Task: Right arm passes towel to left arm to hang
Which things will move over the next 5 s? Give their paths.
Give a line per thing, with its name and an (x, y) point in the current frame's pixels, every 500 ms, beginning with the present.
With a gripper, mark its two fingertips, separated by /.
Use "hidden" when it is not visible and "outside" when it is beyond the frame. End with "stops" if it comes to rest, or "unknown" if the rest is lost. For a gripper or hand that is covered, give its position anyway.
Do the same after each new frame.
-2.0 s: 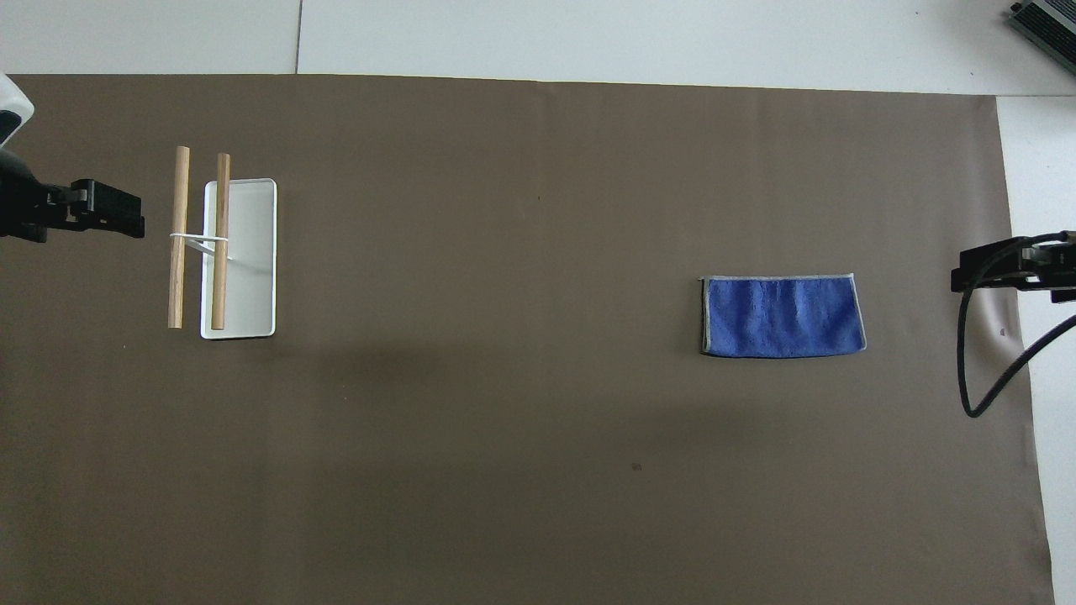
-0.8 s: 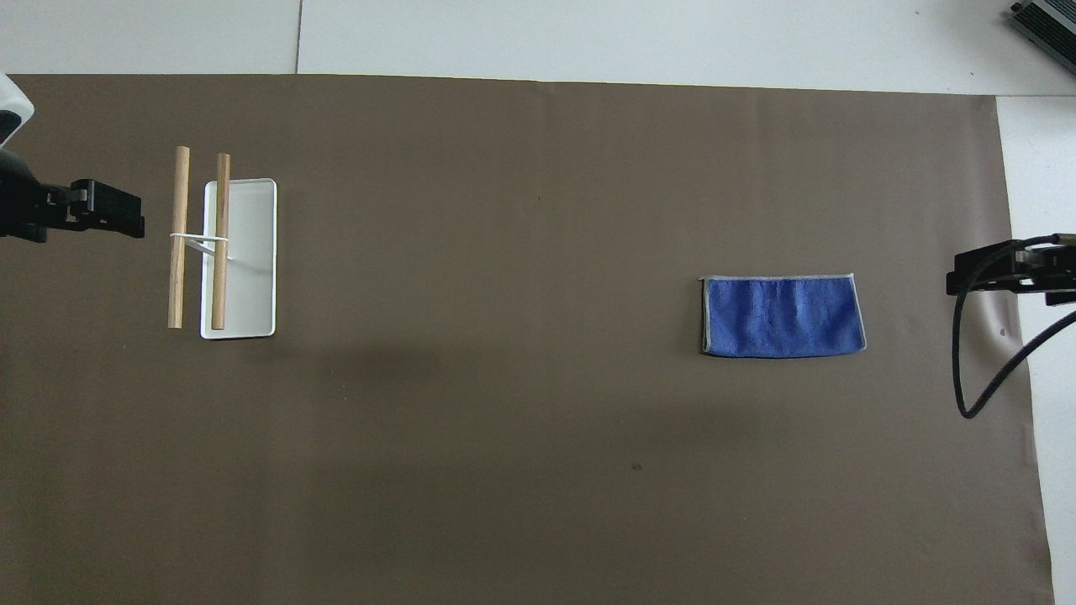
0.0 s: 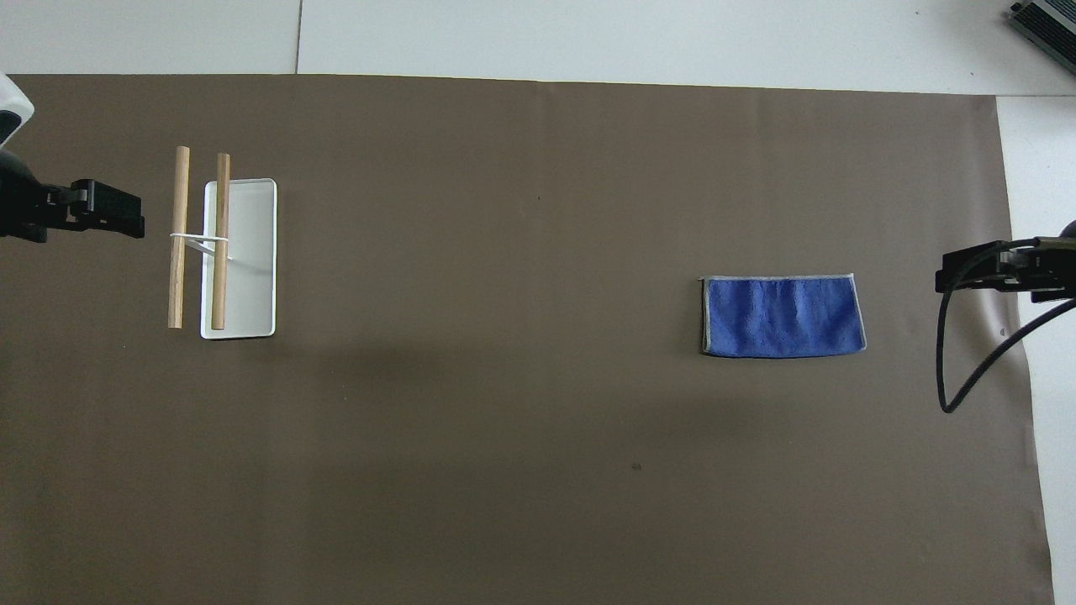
blue towel: (783, 316) (783, 316) (783, 316) (783, 316) (783, 316) (780, 311) (760, 293) (744, 271) (626, 248) (490, 239) (428, 230)
robot's right gripper: (1029, 290)/(940, 280) (954, 271)/(876, 265) (842, 280)/(781, 282) (831, 300)/(775, 307) (820, 310)/(770, 318) (796, 312)/(788, 313) (792, 282)/(790, 282) (741, 260)/(739, 260) (646, 232)/(644, 231) (506, 215)/(506, 213) (453, 205)/(453, 202)

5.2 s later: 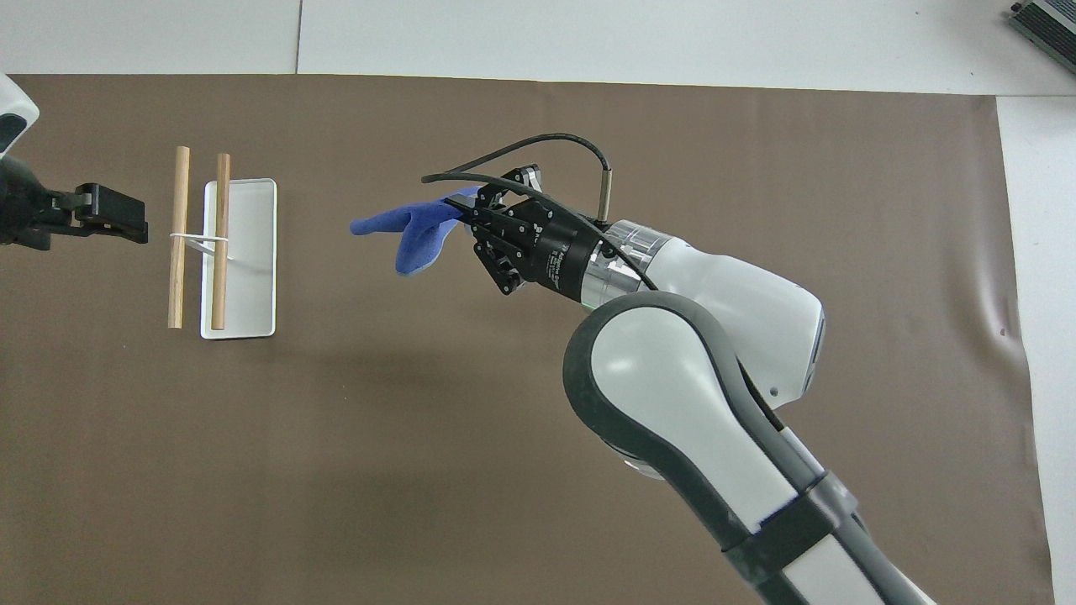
blue towel: (417, 227) (414, 224) (391, 221) (372, 219) (366, 218) (366, 218) (369, 214) (324, 205) (315, 207) (275, 209) (222, 218)
robot's left gripper: (129, 231)/(36, 237) (162, 231)/(83, 278) (216, 187)/(178, 262) (287, 157)/(278, 239) (307, 152)/(306, 233) (315, 168)/(314, 213) (313, 179)/(313, 181) (297, 169)/(297, 171) (278, 157)/(278, 158) (222, 156)/(222, 158) (150, 174)/(149, 175)
robot's right gripper: (448, 205)/(448, 202) (442, 201)/(443, 198) (412, 202)/(413, 199) (402, 197)/(403, 194) (402, 197)/(402, 194) (402, 197)/(403, 194) (403, 196)/(404, 193) (428, 204)/(432, 161) (559, 193)/(536, 138) (692, 179)/(637, 161) (813, 185)/(743, 177)

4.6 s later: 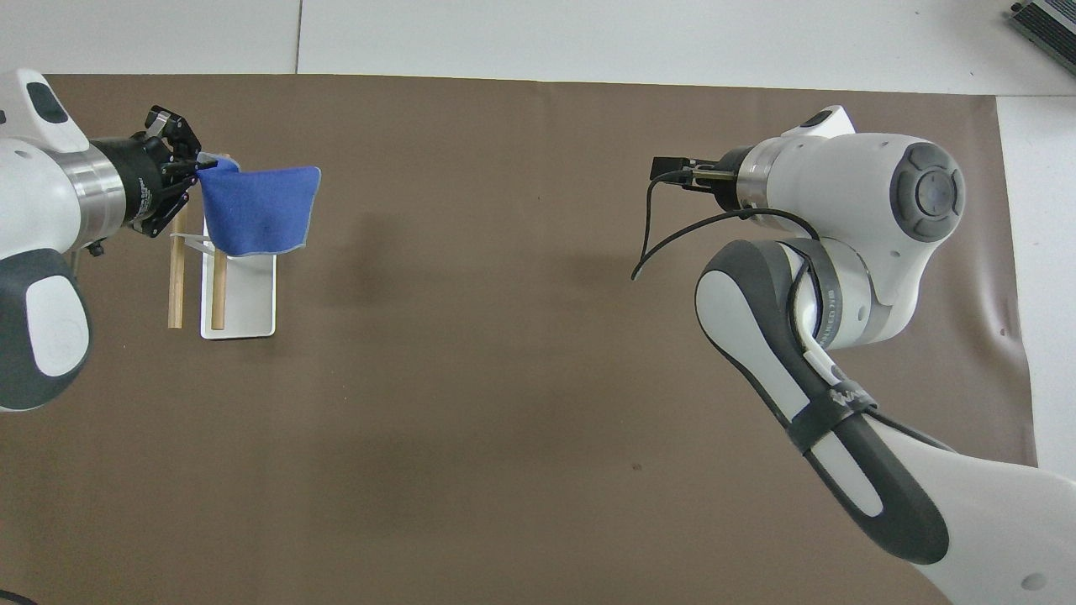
blue towel: (259, 208) (215, 220) (191, 225) (193, 228) (197, 228) (199, 229) (207, 233) stops
robot's left gripper: (204, 159)/(203, 161) (142, 175)/(142, 177) (106, 188)/(106, 190) (98, 192)/(97, 194) (119, 182)/(118, 183) (109, 182)/(108, 184) (138, 186)/(138, 188) (150, 186)/(149, 188) (151, 157)/(124, 196) (119, 159)/(82, 191) (159, 209)/(109, 231)
robot's right gripper: (709, 181)/(651, 169) (831, 187)/(759, 179) (973, 243)/(890, 225) (1031, 275)/(946, 256) (1040, 276)/(950, 263) (1036, 278)/(947, 266) (1036, 280)/(947, 268) (1037, 274)/(948, 262) (1042, 275)/(954, 262) (1040, 277)/(951, 264) (1043, 298)/(952, 286)

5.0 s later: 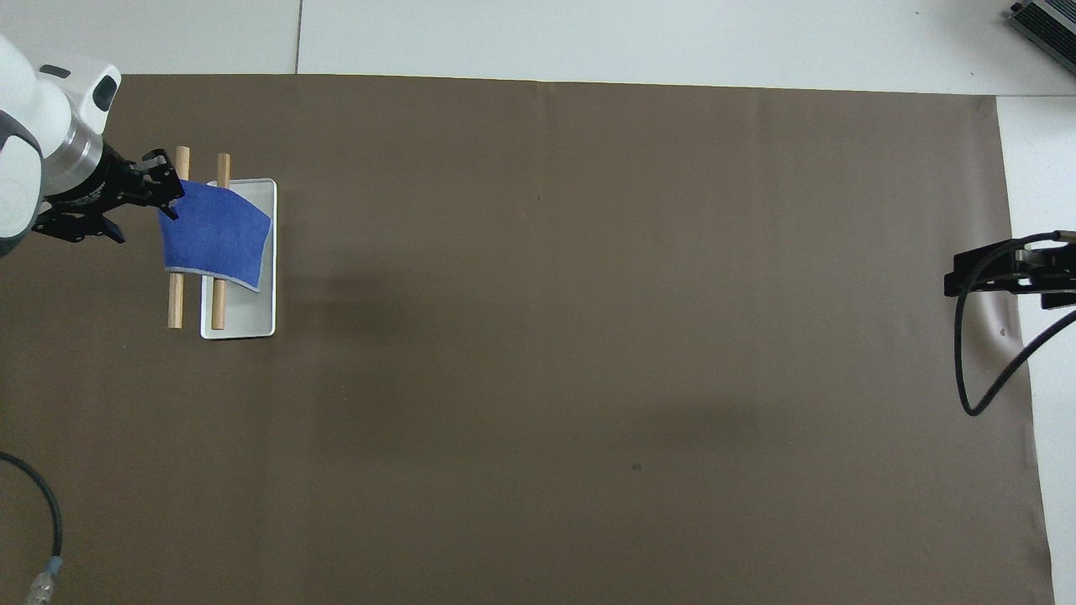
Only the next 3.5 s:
robot's left gripper: (161, 211)/(110, 233) (156, 243)/(96, 265) (125, 261)/(27, 287) (128, 257)/(28, 282) (103, 263)/(2, 272) (99, 241)/outside stops

